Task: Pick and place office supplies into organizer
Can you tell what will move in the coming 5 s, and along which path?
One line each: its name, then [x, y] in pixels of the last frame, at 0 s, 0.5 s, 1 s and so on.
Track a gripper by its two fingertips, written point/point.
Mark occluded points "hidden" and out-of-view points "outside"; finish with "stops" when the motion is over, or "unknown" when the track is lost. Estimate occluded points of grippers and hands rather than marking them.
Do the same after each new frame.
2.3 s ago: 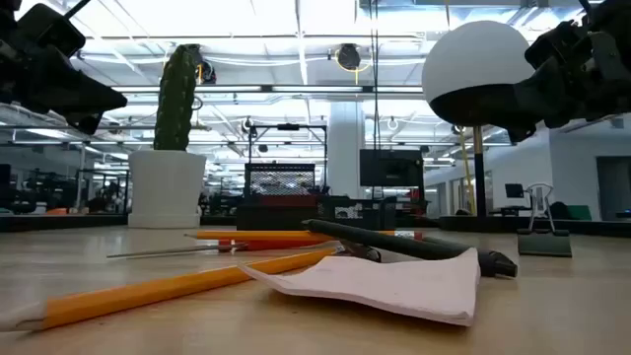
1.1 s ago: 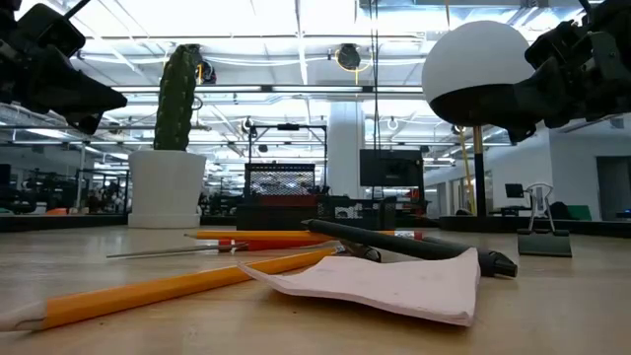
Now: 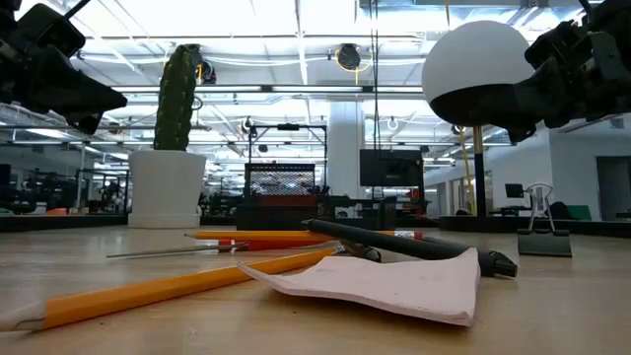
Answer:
robot's left gripper: [124, 103]/[121, 101] [124, 103]/[121, 100] [124, 103]/[121, 101] [124, 103]/[121, 101] [131, 65]/[128, 61] [134, 56]/[131, 52] [137, 53]/[135, 49] [138, 56]/[135, 52] [137, 64]/[135, 60] stops
robot's right gripper: [483, 124]/[474, 133] [483, 124]/[474, 133] [478, 82]/[469, 99] [469, 87]/[465, 107] [479, 50]/[469, 74] [451, 1]/[449, 22] [537, 27]/[525, 49] [570, 159]/[563, 165] [537, 180]/[533, 186] [539, 246]/[535, 245] [528, 224]/[526, 226]

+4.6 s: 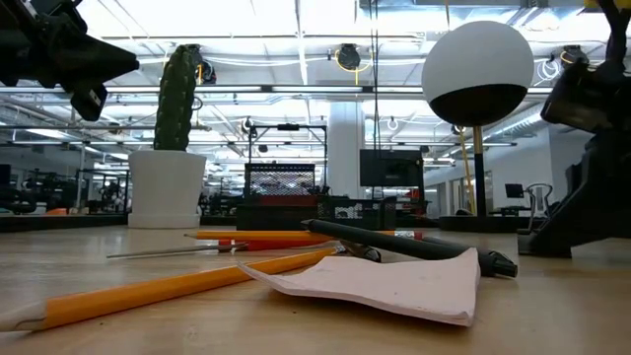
black binder clip: [543, 232] [545, 229] [508, 209] [407, 148] [345, 113] [309, 112] [291, 136] [283, 173] [277, 206] [276, 212] [276, 212]
robot's left gripper: [137, 64]/[135, 60] [137, 69]/[134, 65] [138, 70]/[136, 66] [138, 71]/[136, 67] [138, 71]/[136, 67] [138, 71]/[136, 67] [138, 71]/[136, 67] [138, 76]/[136, 72] [138, 76]/[136, 72] [133, 64]/[130, 60] [50, 58]/[14, 41]
robot's right gripper: [536, 248]/[533, 248] [527, 222]/[525, 223] [489, 202]/[489, 203] [382, 132]/[382, 133] [337, 103]/[337, 103] [304, 83]/[304, 84] [270, 151]/[271, 151] [277, 167]/[278, 167] [280, 174]/[284, 173] [262, 147]/[269, 147] [256, 93]/[262, 96]

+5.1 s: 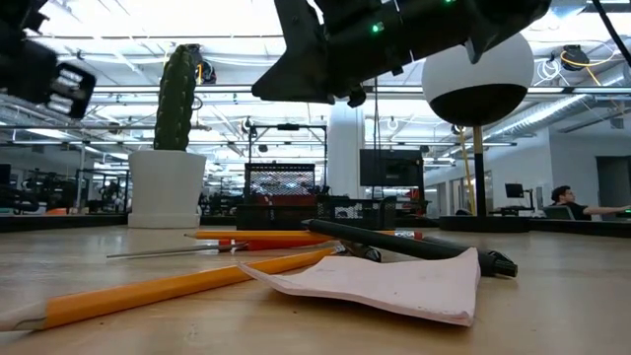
black binder clip: hidden hidden hidden hidden hidden hidden hidden hidden [159, 159] [236, 145] [273, 160]
robot's left gripper: [27, 63]/outside outside outside outside outside outside outside [70, 157]/[66, 156] [169, 152]/[168, 152] [249, 115]/[249, 114] [271, 141]/[272, 140]
robot's right gripper: [256, 93]/[262, 96] [256, 93]/[262, 96] [256, 93]/[262, 96] [256, 93]/[262, 96] [256, 93]/[262, 96] [256, 95]/[262, 98] [257, 96]/[263, 99] [257, 98]/[263, 101] [268, 88]/[274, 91] [283, 40]/[288, 44] [283, 37]/[288, 42]

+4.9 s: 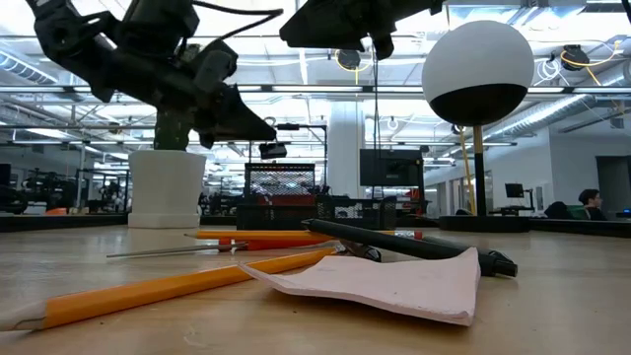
black binder clip: [272, 148] [277, 208] [294, 216] stops
robot's left gripper: [273, 134]/[274, 133] [269, 148]/[270, 147] [268, 150]/[268, 148] [267, 149]/[268, 147] [247, 95]/[245, 92] [152, 1]/outside [165, 37]/[151, 22] [166, 40]/[135, 7] [171, 43]/[146, 14] [171, 42]/[146, 14] [171, 36]/[147, 8]
robot's right gripper: [283, 37]/[288, 42] [283, 39]/[288, 44] [281, 34]/[286, 39] [281, 34]/[286, 39] [281, 38]/[286, 43] [279, 35]/[285, 40] [279, 42]/[284, 51] [426, 10]/[419, 33] outside/[611, 88] outside outside

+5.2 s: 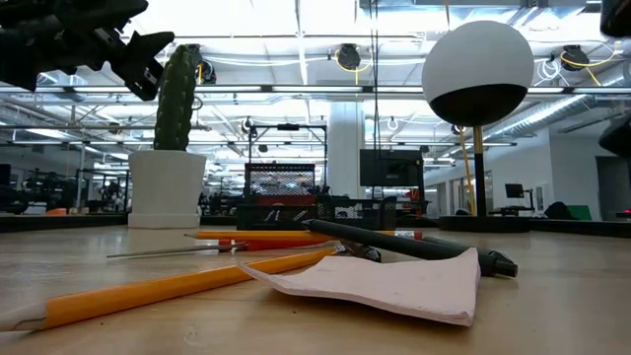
black binder clip: hidden hidden hidden hidden [415, 178] [310, 123] [298, 125] [288, 145] [279, 176] [286, 190] [287, 204]
robot's right gripper: outside outside outside [611, 152]/[609, 152] [382, 119]/[382, 119] [306, 84]/[307, 84] [301, 97]/[301, 97] [284, 123]/[284, 123] [281, 158]/[281, 158] [283, 161]/[283, 161] [277, 152]/[286, 152]

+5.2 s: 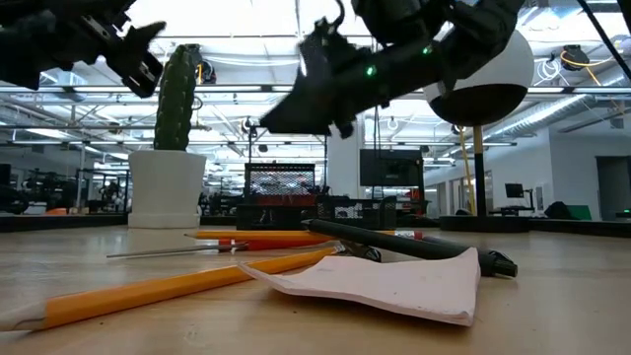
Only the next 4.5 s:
yellow sticky note pad: hidden hidden hidden hidden hidden hidden hidden [4, 249] [13, 275] [14, 278]
robot's left gripper: [161, 22]/outside [149, 27]/outside [122, 62]/[91, 30] [74, 83]/[24, 52] [52, 129]/outside outside [1, 216]/outside [14, 244]/outside outside outside
robot's right gripper: [260, 122]/[267, 128] [238, 24]/[241, 46] [309, 16]/[313, 34] [389, 31]/[389, 51] [404, 29]/[402, 51] [404, 18]/[401, 40] stops

